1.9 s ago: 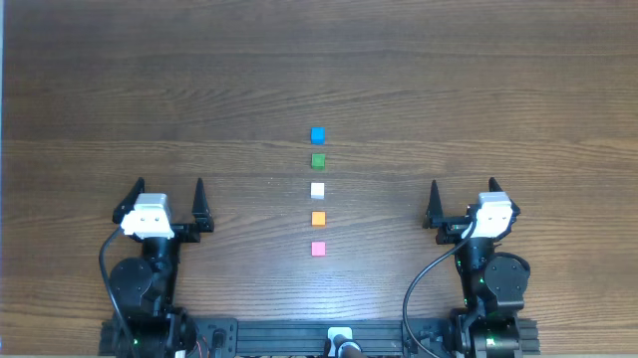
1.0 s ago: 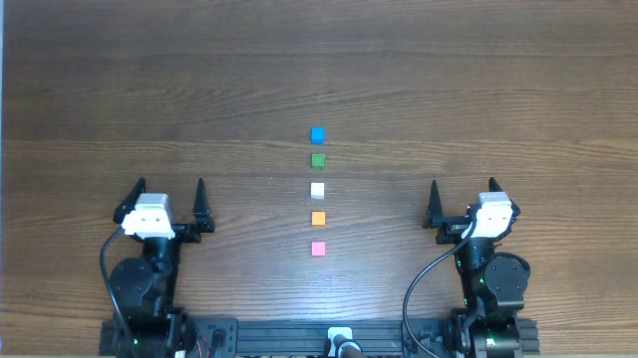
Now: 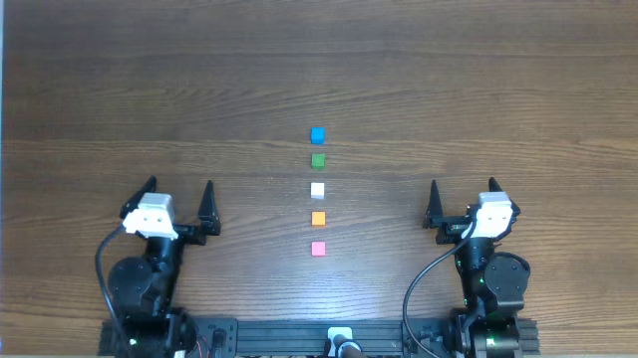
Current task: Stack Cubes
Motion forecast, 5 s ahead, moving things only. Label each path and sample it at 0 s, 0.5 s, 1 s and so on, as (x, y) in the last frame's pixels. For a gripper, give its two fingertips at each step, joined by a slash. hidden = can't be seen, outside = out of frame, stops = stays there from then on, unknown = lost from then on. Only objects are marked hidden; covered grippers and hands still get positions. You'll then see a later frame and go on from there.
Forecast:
left gripper: (154, 176)/(210, 180) (215, 160)/(263, 174) (287, 184)/(330, 191) (298, 225)/(350, 228) (296, 240)/(347, 242) (297, 244)/(344, 246) (299, 245)/(345, 247) (301, 247)/(345, 249) (303, 248)/(343, 250) (309, 249)/(331, 250) (311, 249)/(327, 249)

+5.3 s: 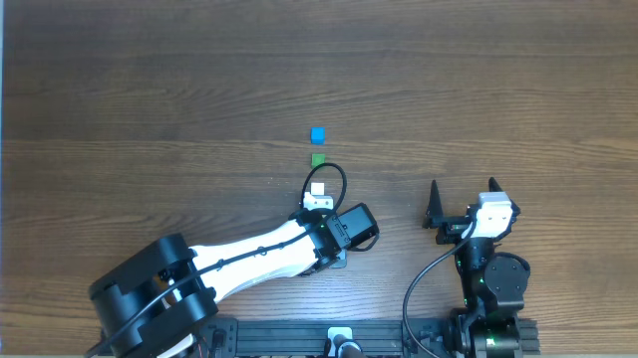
left gripper: (311, 249)/(326, 249) (311, 244)/(326, 244) (312, 239)/(327, 239) (313, 223)/(329, 223) (319, 176)/(335, 176) (316, 183)/(332, 183) (313, 181)/(329, 181) stops

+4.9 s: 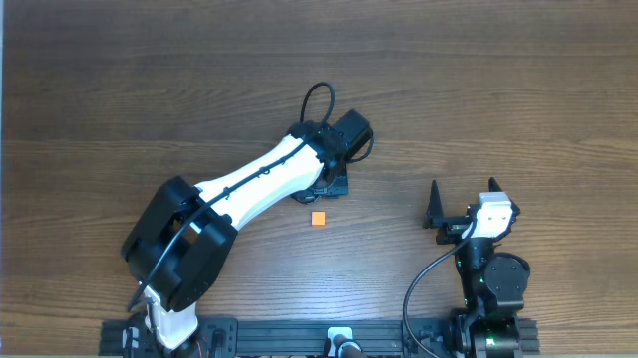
left gripper: (311, 186)/(327, 186) (311, 186)/(327, 186) (310, 187)/(326, 187) (310, 187)/(325, 187) (310, 187)/(326, 187) (310, 190)/(331, 190) (309, 194)/(340, 195) (308, 199)/(348, 200) (305, 211)/(348, 212) (307, 218)/(336, 219) (310, 219)/(329, 219)

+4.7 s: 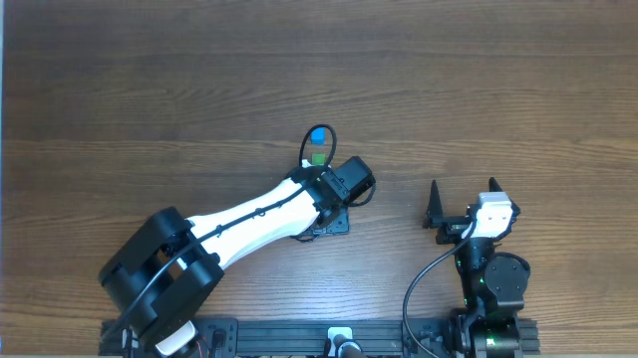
left gripper: (309, 219)/(330, 219) (310, 219)/(328, 219) (311, 219)/(327, 219) (311, 219)/(326, 219) (310, 219)/(325, 219) (309, 220)/(325, 220) (310, 209)/(326, 209) (310, 190)/(326, 190) (311, 179)/(327, 179) stops

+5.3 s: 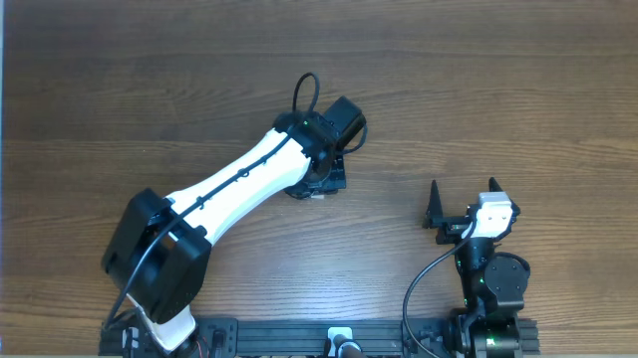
left gripper: (311, 181)/(327, 181) (310, 182)/(326, 182) (310, 182)/(326, 182) (309, 182)/(324, 182) (309, 183)/(324, 183) (309, 183)/(324, 183) (309, 183)/(324, 183) (302, 175)/(321, 176) (273, 137)/(300, 138) (244, 98)/(280, 101) (202, 80)/(246, 81)

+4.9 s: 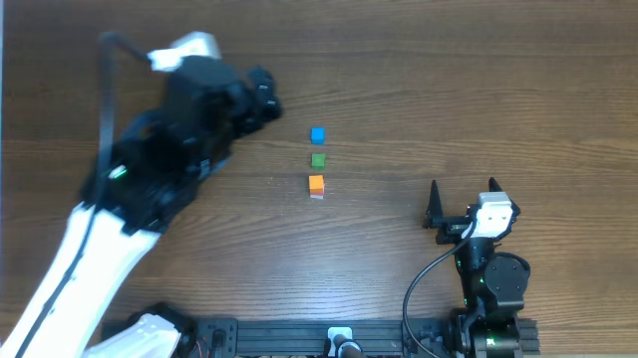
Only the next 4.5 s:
left gripper: (221, 68)/(263, 72) (126, 131)/(178, 120) (137, 177)/(192, 178) (154, 175)/(209, 181) (167, 175)/(221, 184) stops
right gripper: (434, 180)/(491, 177) (434, 180)/(491, 177) (434, 180)/(491, 177) (434, 180)/(491, 177) (434, 180)/(491, 177) (434, 180)/(491, 177) (419, 183)/(472, 175) (424, 170)/(484, 153) (368, 158)/(425, 145) (295, 146)/(345, 142)

